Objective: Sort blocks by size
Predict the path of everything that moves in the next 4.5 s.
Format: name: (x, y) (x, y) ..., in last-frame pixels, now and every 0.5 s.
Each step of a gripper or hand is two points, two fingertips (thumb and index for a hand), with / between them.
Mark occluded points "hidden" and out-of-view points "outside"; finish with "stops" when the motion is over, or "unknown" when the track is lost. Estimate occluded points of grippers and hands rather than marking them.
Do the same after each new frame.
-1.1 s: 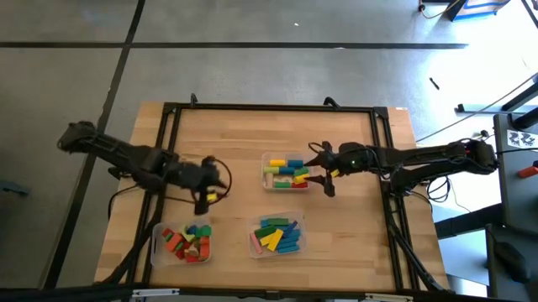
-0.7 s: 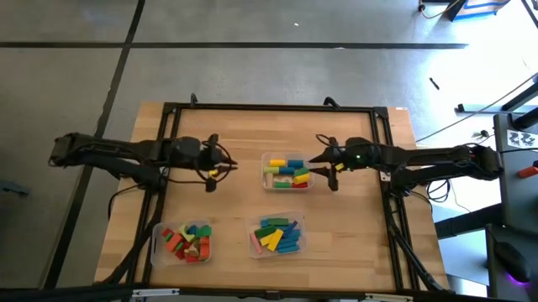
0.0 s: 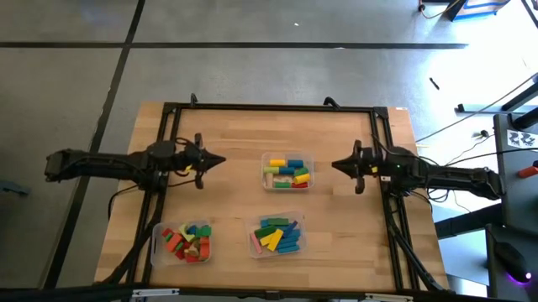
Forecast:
human hand: outside outside outside outside outside outside outside (502, 280)/(522, 267) (503, 271)/(513, 255) (505, 270)/(509, 254)
robot's left gripper: (226, 159)/(226, 160) (220, 160)/(220, 160) (214, 157)/(214, 157) stops

